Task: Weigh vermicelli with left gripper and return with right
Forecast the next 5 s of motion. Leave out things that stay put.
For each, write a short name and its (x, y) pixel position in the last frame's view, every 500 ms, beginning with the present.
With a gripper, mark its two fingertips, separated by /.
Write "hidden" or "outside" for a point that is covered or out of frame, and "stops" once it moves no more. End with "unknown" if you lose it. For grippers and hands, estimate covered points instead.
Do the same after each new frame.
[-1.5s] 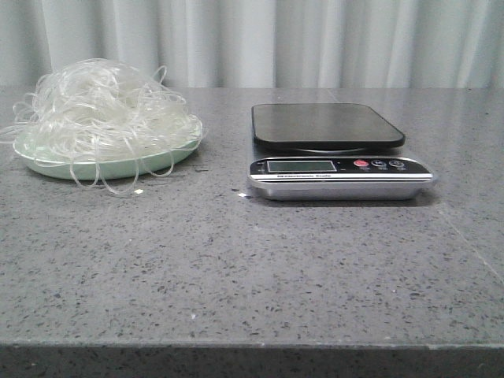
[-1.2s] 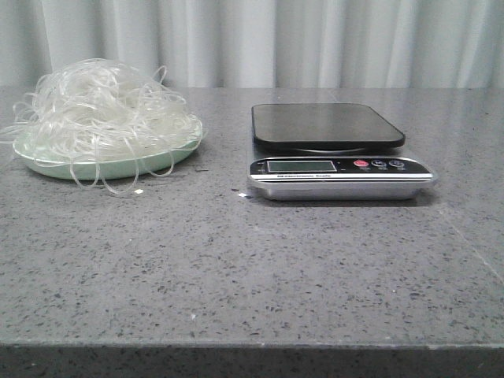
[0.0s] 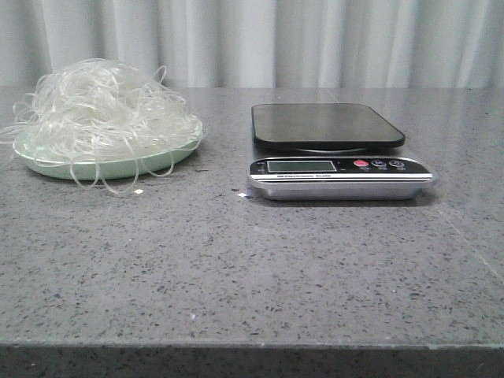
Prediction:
white vermicelli bundle: (107, 117) (107, 117) (107, 117) (107, 117) (108, 117) (108, 118) (110, 117) (111, 114) (113, 111) (167, 2) (304, 4)
left gripper: outside outside outside outside outside (94, 87)/(47, 83) (97, 88)/(56, 84) (101, 90)/(70, 86) (105, 91)/(84, 88) outside outside

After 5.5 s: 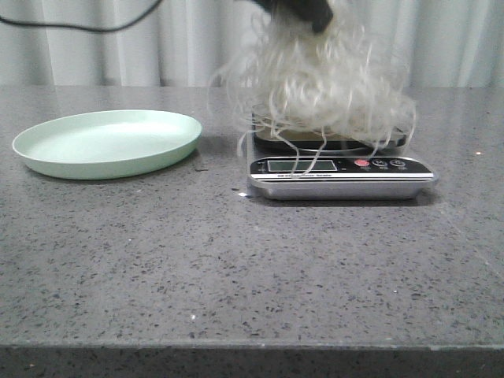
white vermicelli bundle: (324, 88) (324, 91) (324, 94) (324, 94) (324, 94) (324, 94) (324, 94) (324, 94) (324, 94) (324, 94) (324, 102)
left gripper: (322, 28)/(299, 30) (324, 37)/(289, 38) (324, 38)/(279, 40) outside outside outside outside outside outside outside outside

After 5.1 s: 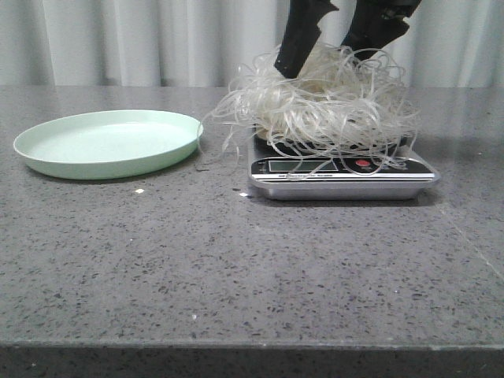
white vermicelli bundle: (324, 104) (321, 103) (319, 63) (262, 16) (123, 54) (101, 102) (104, 114) stops
right gripper: (287, 75)/(346, 66) (298, 80)/(323, 79) (301, 76)/(324, 75) outside (85, 25)/(110, 27) (96, 65)/(124, 66) (99, 79)/(129, 80) (95, 47)/(147, 53) outside outside outside

